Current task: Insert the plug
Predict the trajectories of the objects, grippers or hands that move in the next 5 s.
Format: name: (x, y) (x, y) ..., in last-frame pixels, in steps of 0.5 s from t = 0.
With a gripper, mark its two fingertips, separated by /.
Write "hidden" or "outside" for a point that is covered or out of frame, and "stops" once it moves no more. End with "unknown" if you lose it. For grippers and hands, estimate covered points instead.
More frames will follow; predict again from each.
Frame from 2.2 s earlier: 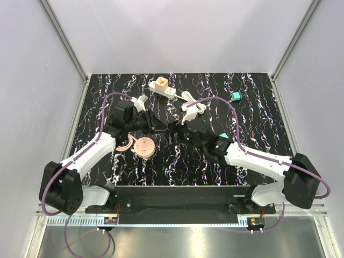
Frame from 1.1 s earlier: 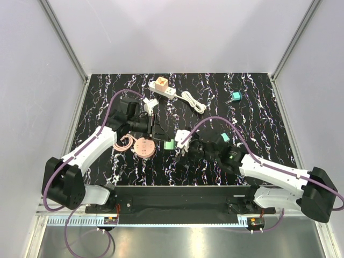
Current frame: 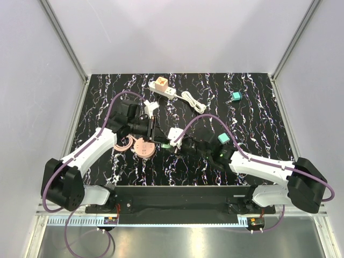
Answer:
green plug adapter: (166, 145) (150, 142) (134, 139) (135, 142) stops
robot's left gripper: (168, 142)/(169, 142) (146, 131)/(150, 131) (133, 137)/(137, 137) (134, 142)/(139, 143) (134, 145)/(139, 145) (134, 144)/(138, 144) (133, 142)/(137, 142) (134, 143)/(138, 144) (135, 143)/(139, 144) (135, 144)/(140, 144) (134, 142)/(149, 143)
robot's right gripper: (167, 148)/(170, 139) (174, 145)/(186, 130) (176, 140)/(191, 130) (176, 140)/(192, 130) stops

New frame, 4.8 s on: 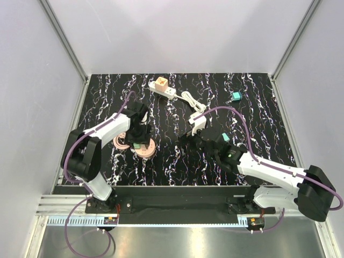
teal plug adapter: (236, 96) hidden hidden (236, 96) (236, 96) (235, 96) (234, 97) (213, 107) (179, 124) (173, 128) (170, 129)
robot's left gripper: (134, 146)/(147, 147) (133, 127)/(151, 128) (130, 127)/(148, 129) (128, 123)/(147, 125) (129, 123)/(147, 126) (129, 124)/(147, 126) (129, 124)/(147, 126) (133, 125)/(151, 127) (151, 121)/(164, 122) (161, 130)/(169, 128) (169, 131)/(171, 130)
robot's right gripper: (176, 141)/(192, 132) (191, 123)/(209, 121) (226, 100)/(238, 104) (230, 97)/(241, 98) (231, 92)/(241, 98) (233, 89)/(240, 97) (234, 92)/(240, 97) (219, 103)/(226, 105) (176, 129)/(180, 123) (169, 132)/(173, 126) (167, 137)/(172, 128)

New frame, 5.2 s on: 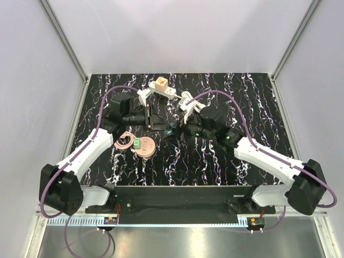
teal plug adapter: (169, 130) (166, 120) (165, 116) (164, 115) (167, 115) (172, 123) (163, 136) (155, 144) (154, 144) stops
robot's left gripper: (170, 128)/(171, 127) (163, 116)/(164, 115) (162, 113)/(162, 113) (162, 113)/(161, 113) (153, 117)/(158, 114) (117, 128)/(132, 119) (111, 131)/(125, 120) (108, 135)/(121, 123) stops
robot's right gripper: (164, 138)/(173, 126) (167, 129)/(173, 126) (165, 120)/(166, 119) (165, 118)/(166, 117) (166, 120)/(168, 119) (172, 121)/(177, 121) (161, 137)/(165, 137) (154, 144)/(158, 144) (153, 142)/(157, 142) (152, 142)/(157, 142) (150, 144)/(154, 143)

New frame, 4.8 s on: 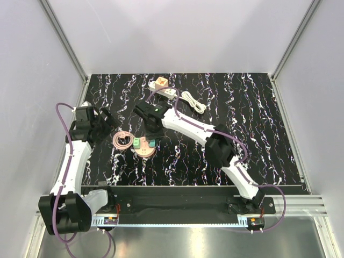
green plug adapter: (137, 143) (135, 144) (135, 144) (133, 146) (133, 144) (138, 139) (143, 139) stops
teal plug adapter: (152, 142) (151, 143) (149, 143) (148, 143) (148, 141) (152, 137) (157, 135) stops
round pink power socket: (145, 147) (143, 147) (143, 147) (141, 148) (141, 146) (145, 143) (150, 141) stops
robot's left gripper: (107, 135)/(120, 123) (106, 136)/(120, 123) (104, 136)/(117, 123) (103, 137)/(116, 123) (103, 136)/(117, 123) (110, 133)/(123, 123) (111, 130)/(125, 121) (118, 129)/(131, 121) (129, 129)/(142, 125) (132, 128)/(144, 124) (132, 128)/(144, 124)
robot's right gripper: (150, 142)/(155, 142) (149, 144)/(154, 143) (148, 144)/(152, 143) (146, 144)/(150, 143) (145, 143)/(149, 142) (150, 137)/(154, 136) (156, 137)/(168, 133) (201, 131)/(212, 130) (216, 139)/(229, 139) (220, 140)/(232, 135) (222, 140)/(230, 137)

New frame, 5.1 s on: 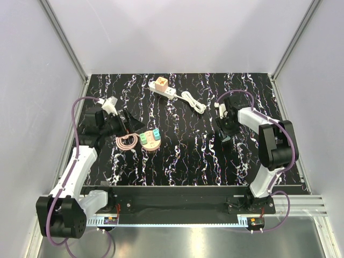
light teal plug adapter: (226, 138) (189, 133) (171, 136) (167, 137) (164, 131) (157, 123) hidden (153, 138) stops
robot's left gripper: (132, 128)/(145, 125) (152, 125)/(162, 124) (161, 131)/(170, 130) (168, 135)/(171, 135) (166, 130)/(169, 131) (151, 119)/(155, 122) (151, 129)/(153, 133) (149, 135)/(151, 139) stops
robot's right gripper: (223, 139)/(228, 137) (188, 133)/(193, 128) (172, 139)/(176, 133) (169, 139)/(173, 133) (168, 143)/(176, 132) (180, 146)/(192, 131) stops

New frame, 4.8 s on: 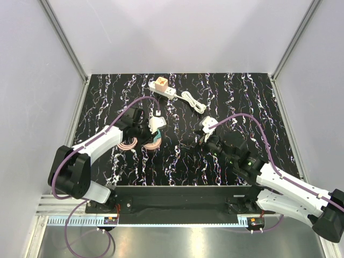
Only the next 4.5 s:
robot's left gripper: (151, 137)/(152, 141) (152, 136)/(153, 140) (152, 136)/(153, 140) (150, 134)/(154, 142) (149, 131)/(154, 142) (150, 131)/(154, 142) (150, 128)/(154, 136) (155, 135)/(155, 135) stops

